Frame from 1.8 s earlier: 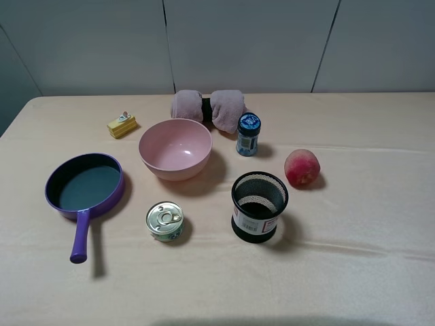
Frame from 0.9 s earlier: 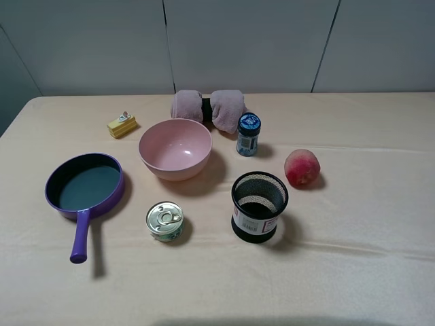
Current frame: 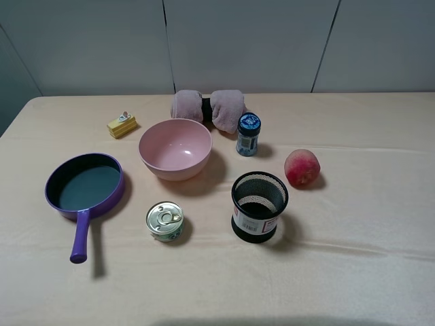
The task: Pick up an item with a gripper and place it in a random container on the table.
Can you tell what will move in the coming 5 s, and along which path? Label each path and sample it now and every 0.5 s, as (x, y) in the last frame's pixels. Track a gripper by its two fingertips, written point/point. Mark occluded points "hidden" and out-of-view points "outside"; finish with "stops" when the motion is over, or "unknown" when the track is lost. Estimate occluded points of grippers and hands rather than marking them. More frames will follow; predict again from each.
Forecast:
black robot gripper: outside outside outside outside outside (379, 108)/(406, 101) (322, 95)/(352, 84) (282, 101)/(309, 89) (254, 114)/(277, 102) (237, 124)/(258, 113) (234, 137)/(255, 124)

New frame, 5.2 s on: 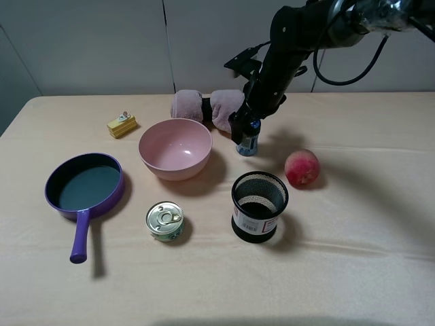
small blue bottle: (248, 134) (248, 134) (249, 134) (249, 134) (258, 116) (273, 100) (276, 101) (288, 133) (271, 156) (265, 176) (263, 193)
black robot gripper: (237, 143)/(257, 129) (238, 147)/(258, 134) (244, 142)/(254, 135) (244, 142)/(254, 135) (252, 124)/(263, 118) (267, 107)/(278, 101) (270, 109)/(282, 101) (282, 142)/(293, 133) (265, 167)/(277, 156) (258, 188)/(270, 176) (256, 206)/(269, 194)

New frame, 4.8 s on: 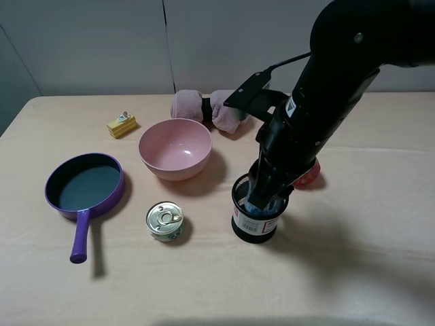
small blue bottle: (264, 192) (262, 195) (262, 197) (261, 204) (260, 212) stops
black robot gripper: (256, 206)/(269, 193) (255, 208)/(268, 195) (254, 210)/(268, 197) (252, 215)/(273, 195) (254, 216)/(284, 196) (263, 209)/(296, 204) outside outside outside outside outside

